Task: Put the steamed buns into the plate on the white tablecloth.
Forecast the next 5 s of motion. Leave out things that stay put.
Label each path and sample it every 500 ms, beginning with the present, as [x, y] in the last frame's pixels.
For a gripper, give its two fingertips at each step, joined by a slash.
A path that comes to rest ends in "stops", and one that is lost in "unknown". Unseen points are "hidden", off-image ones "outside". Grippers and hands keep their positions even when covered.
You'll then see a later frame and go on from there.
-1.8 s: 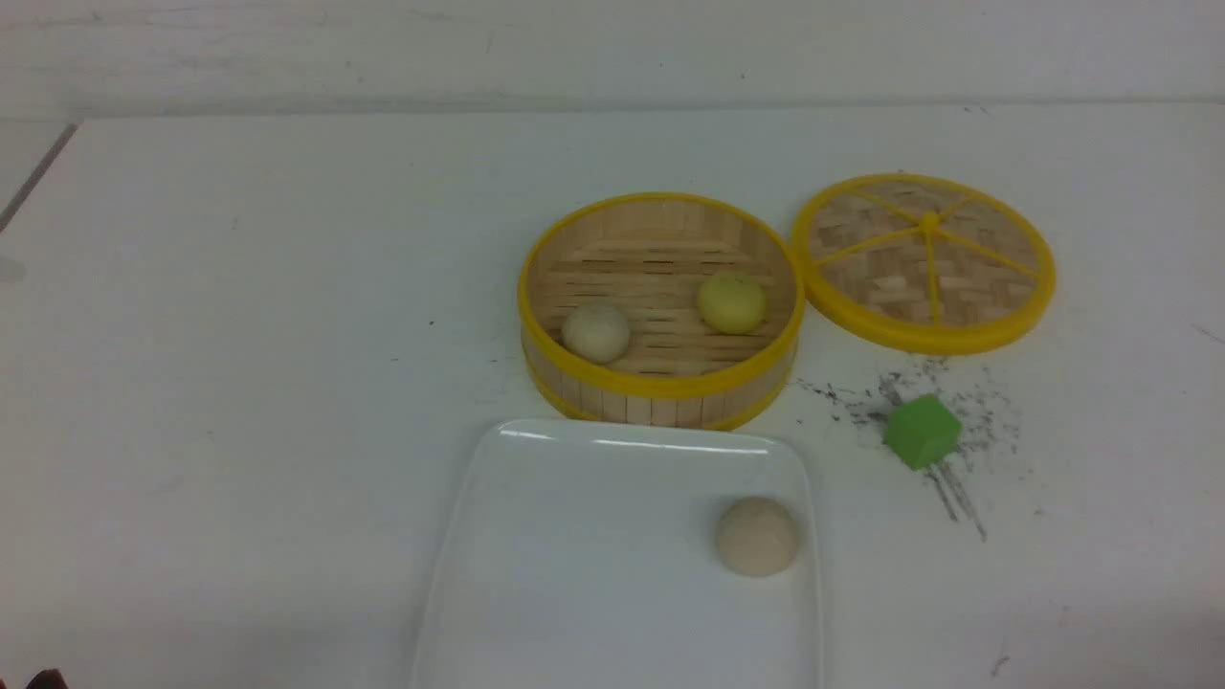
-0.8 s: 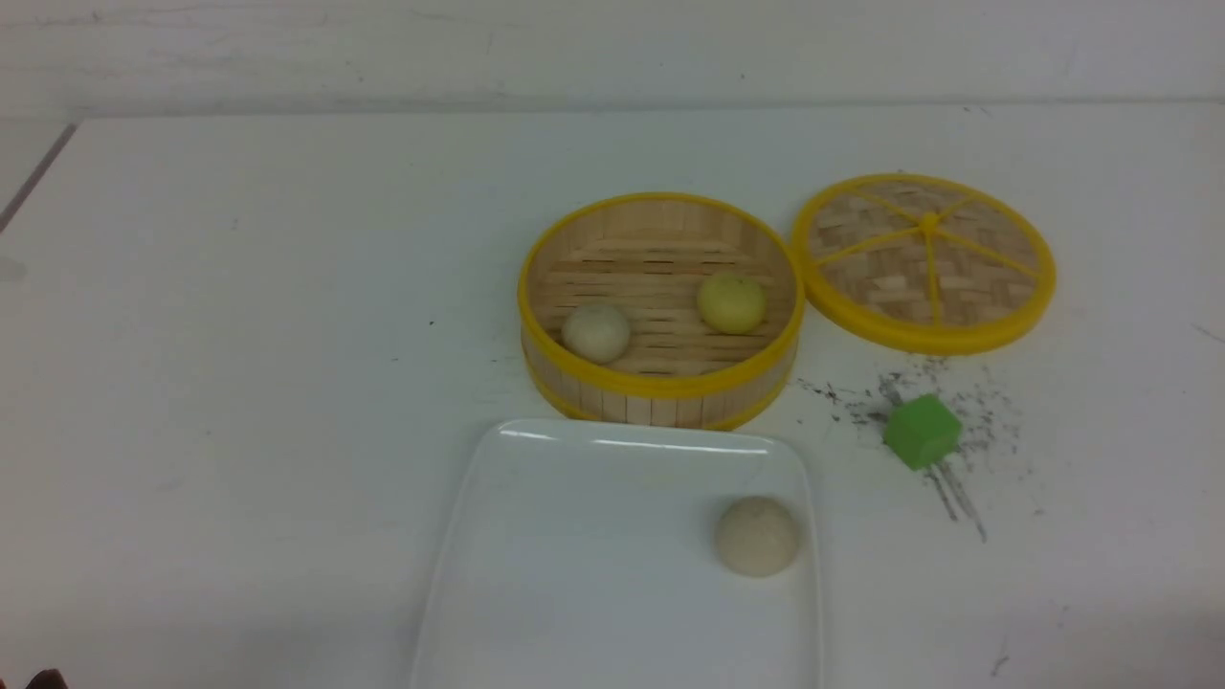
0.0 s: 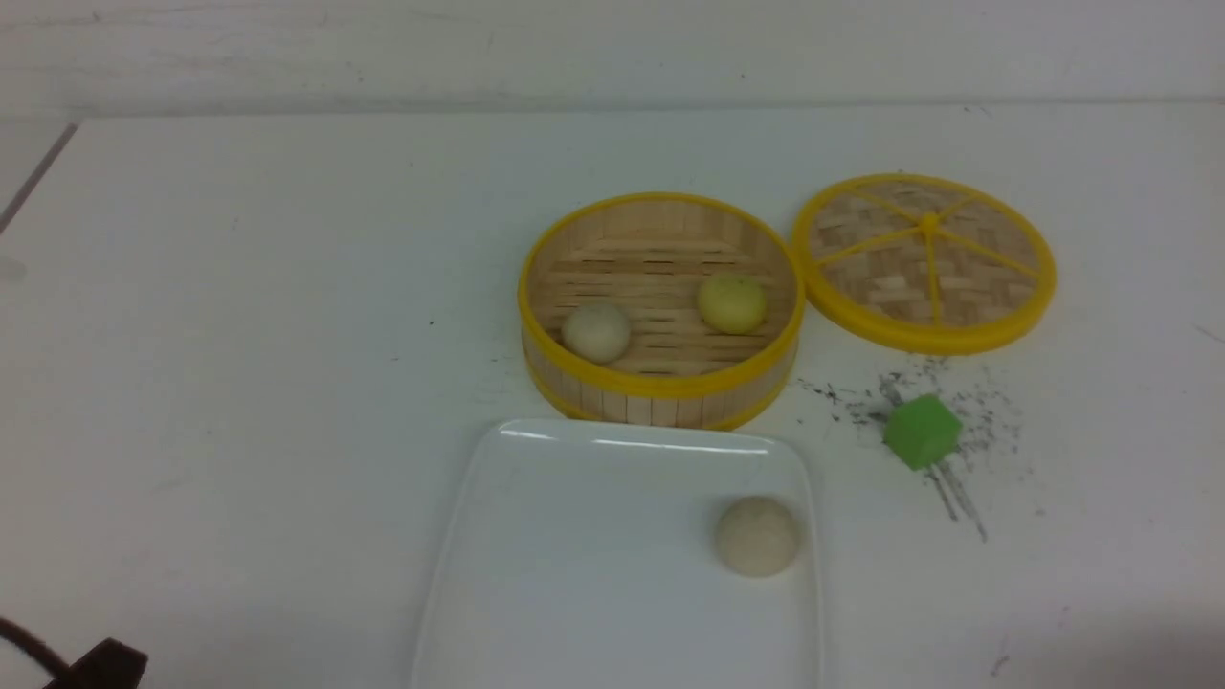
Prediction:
yellow steamed bun: [731, 302] [731, 302] [731, 302] [731, 302] [732, 302] [735, 304] [743, 312] [780, 259] [877, 187] [824, 458] [707, 667]
robot's left gripper: outside/[111, 665] [115, 665]/[116, 637] [52, 524]/[52, 524] [234, 570]/[234, 570] [239, 570]/[244, 568] [237, 570]/[244, 568] [234, 570]/[246, 566] [232, 570]/[247, 565] [230, 570]/[249, 563] [232, 563]/[252, 556] [230, 554]/[254, 546]
robot's right gripper: outside outside outside [999, 396]/[1008, 397] [747, 292]/[800, 277] [692, 311]/[752, 290] [704, 312]/[731, 301] [746, 278]/[751, 277] [900, 34]/[906, 32] [783, 563]/[791, 559] [669, 659]/[725, 620]

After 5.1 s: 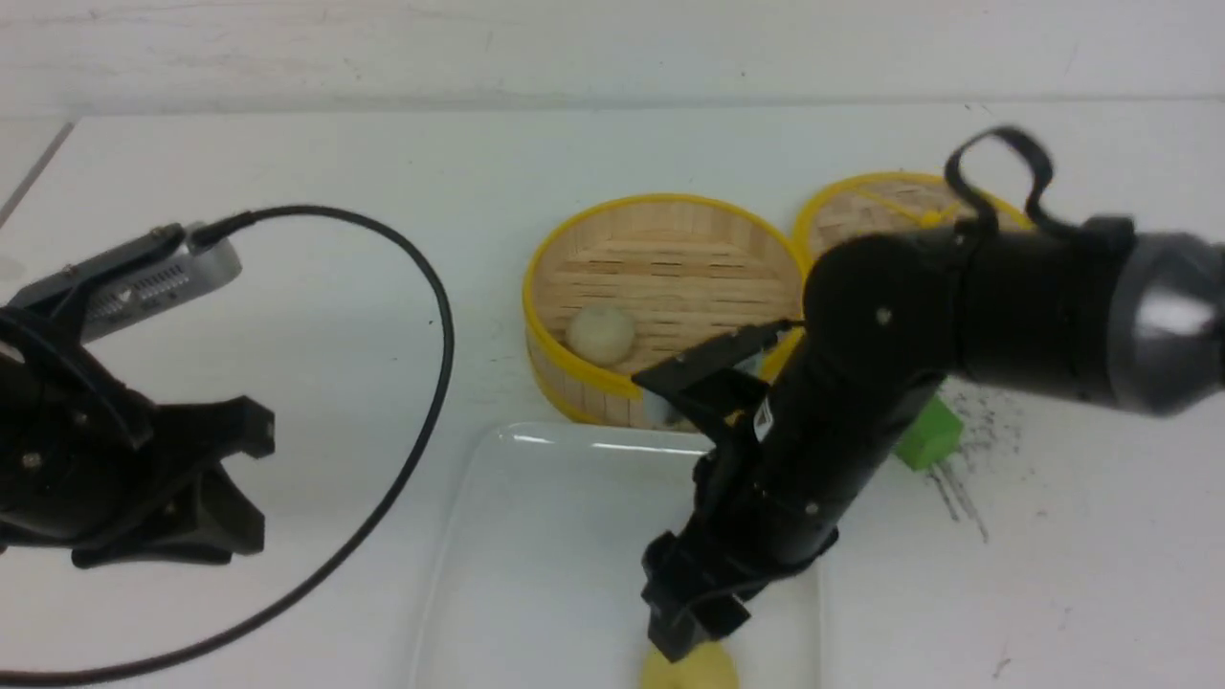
white steamed bun: [601, 333] [601, 333] [601, 333] [601, 333] [605, 333] [601, 249] [533, 272] [509, 416] [523, 522] [542, 550] [556, 567]
robot's left gripper: [229, 539]/[254, 531] [307, 305]/[350, 292] [571, 241]/[634, 247] [586, 318]/[640, 328] [612, 328]/[616, 329] [599, 234]/[602, 234] [526, 125]/[530, 126] [486, 483]/[489, 484] [532, 476]/[542, 477] [524, 466]/[581, 470] [506, 386]/[559, 394]
robot's right gripper: [662, 644]/[726, 595] [825, 416]/[839, 402] [1028, 521]/[1028, 521] [1036, 522]/[1036, 522] [1025, 518]/[1026, 518] [1023, 521]/[1024, 520] [1019, 521]/[1022, 520] [982, 520]/[985, 518] [957, 504]/[962, 501] [995, 515]/[1002, 511] outside

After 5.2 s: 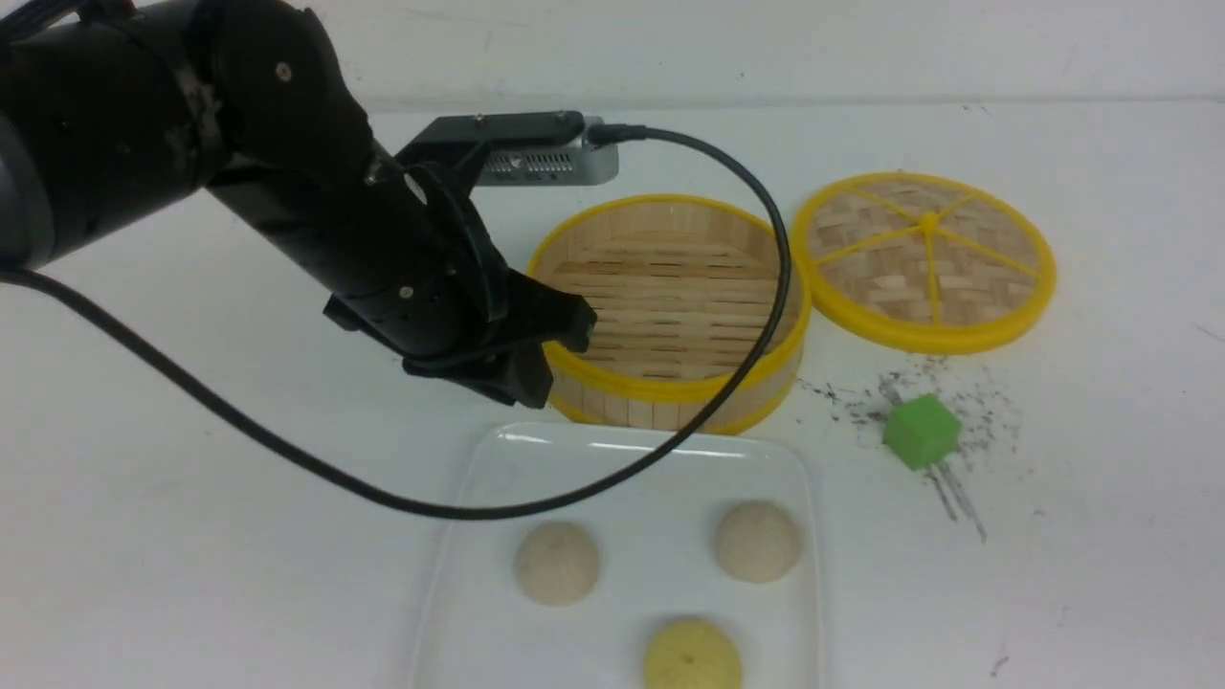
robot's left gripper: [520, 389]/[544, 392] [531, 391]/[531, 391] [530, 390]/[530, 390] [529, 390]/[530, 390] [494, 335]/[496, 335] [218, 260]/[221, 260] [84, 532]/[87, 532] [106, 541]/[110, 540] [46, 508]/[55, 508] outside outside

